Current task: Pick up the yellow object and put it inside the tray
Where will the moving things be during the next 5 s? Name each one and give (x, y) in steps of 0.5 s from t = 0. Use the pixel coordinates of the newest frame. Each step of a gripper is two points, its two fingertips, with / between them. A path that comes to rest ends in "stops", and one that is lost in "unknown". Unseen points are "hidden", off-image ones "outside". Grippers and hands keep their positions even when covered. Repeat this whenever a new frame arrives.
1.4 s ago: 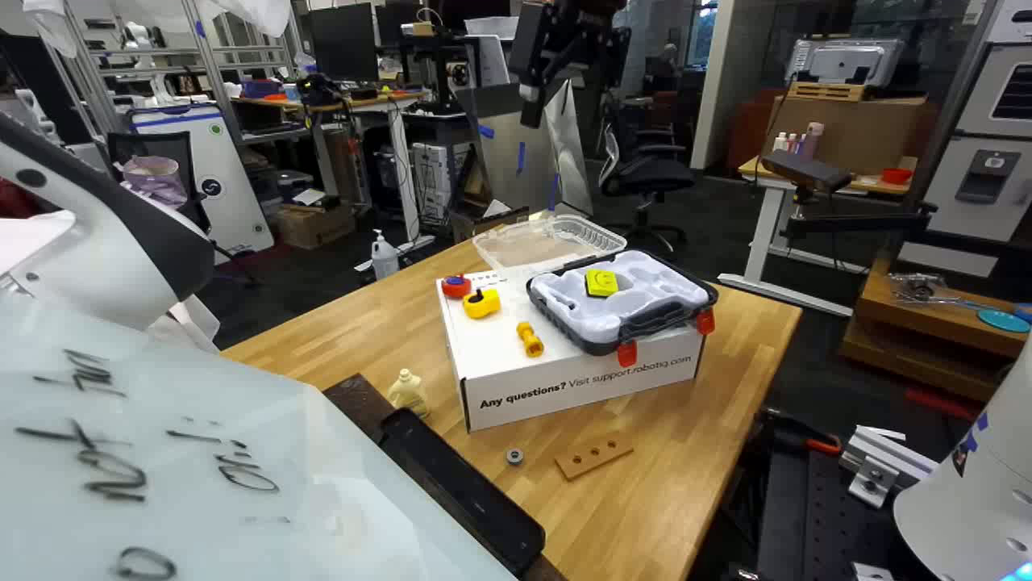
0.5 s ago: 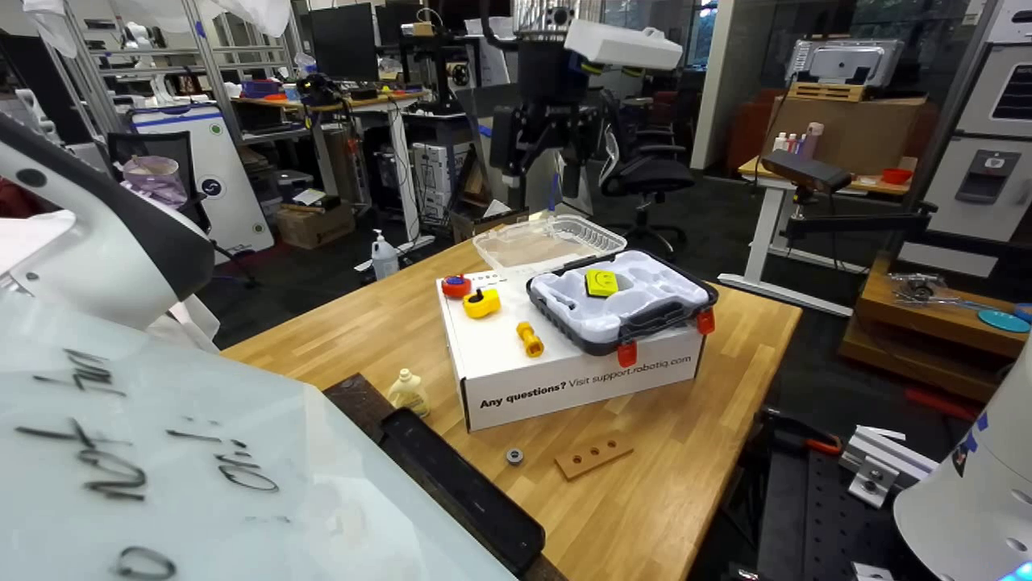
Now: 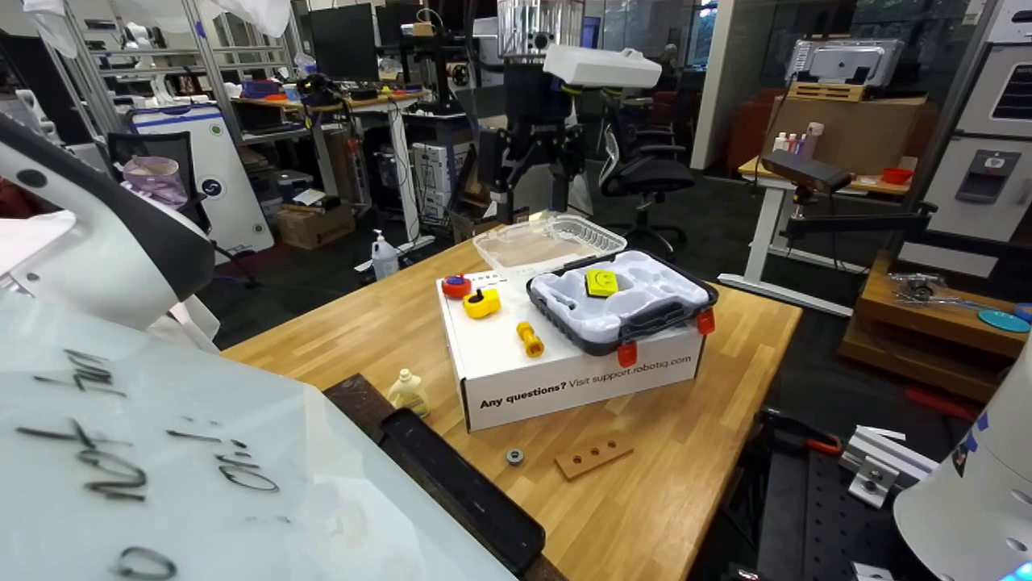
gripper: (556, 209)/(507, 221) (557, 210)/(509, 223) (542, 227)/(493, 241) (526, 249)/(477, 264) (526, 248)/(476, 263) (528, 230)/(481, 247) (503, 241)/(459, 258) (506, 255)/(463, 274) (510, 282)/(465, 299) stops

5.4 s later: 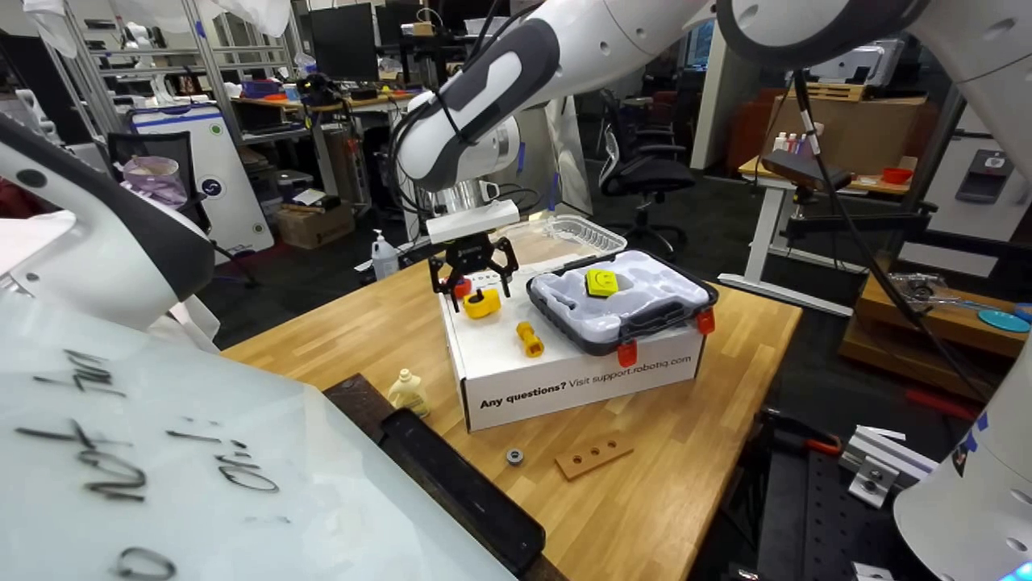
yellow toy tape measure: (482, 303) (482, 303) (482, 303) (482, 303) (482, 303) (479, 303) (476, 303) (469, 290) (474, 278) (506, 269) (552, 284)
gripper: (505, 295)/(460, 309) (499, 291)/(453, 304) (500, 286)/(455, 298) (499, 286)/(454, 297) (500, 290)/(455, 301) (499, 292)/(456, 302) (494, 297)/(460, 304) (485, 284)/(451, 291) (492, 271)/(457, 278) (525, 261)/(487, 268) (571, 278)/(533, 284)

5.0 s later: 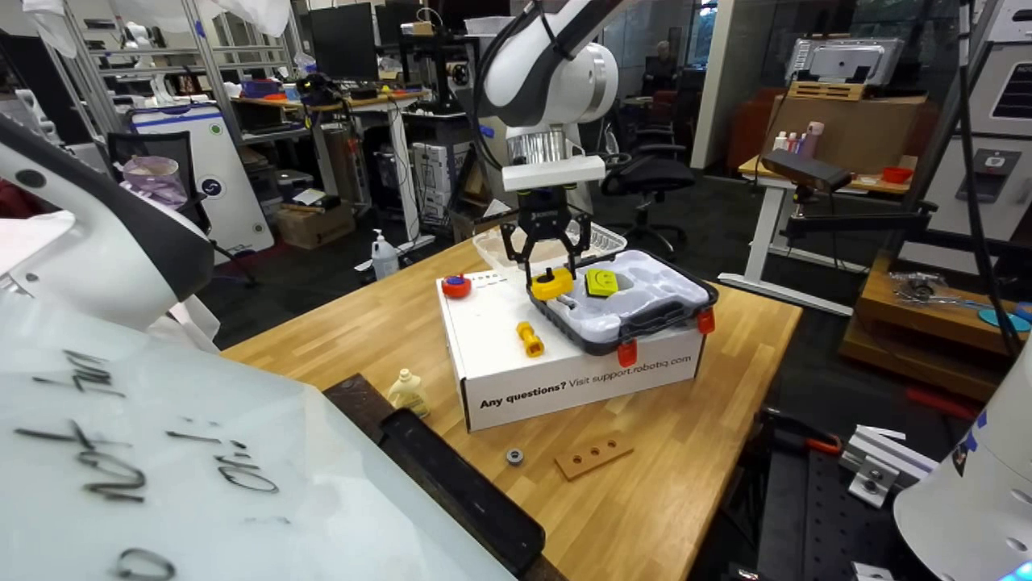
yellow toy tape measure: (552, 284) (568, 287) (584, 290) (596, 292) (595, 292) (595, 295) (596, 299) (598, 303) (601, 305) stops
gripper: (571, 278)/(533, 284) (595, 286)/(557, 289) (609, 288)/(569, 289) (619, 288)/(580, 289) (618, 288)/(579, 289) (618, 293)/(579, 294) (617, 295)/(579, 296) (618, 296)/(580, 298) (617, 294)/(579, 296) (621, 289)/(573, 292) (614, 279)/(563, 282)

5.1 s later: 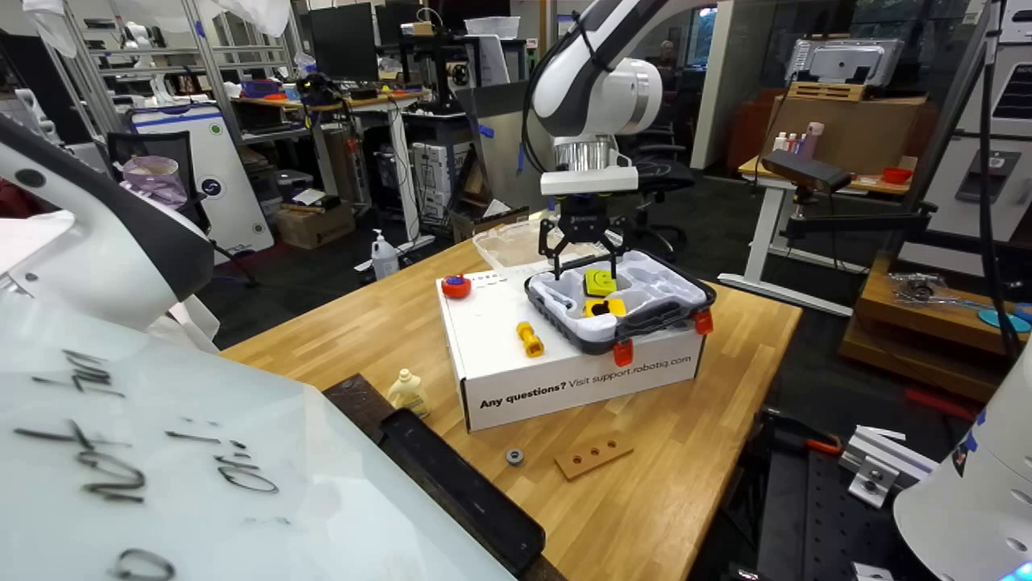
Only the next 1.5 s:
gripper: (611, 276)/(561, 278) (589, 249)/(535, 248) (586, 240)/(525, 236) (601, 230)/(534, 223)

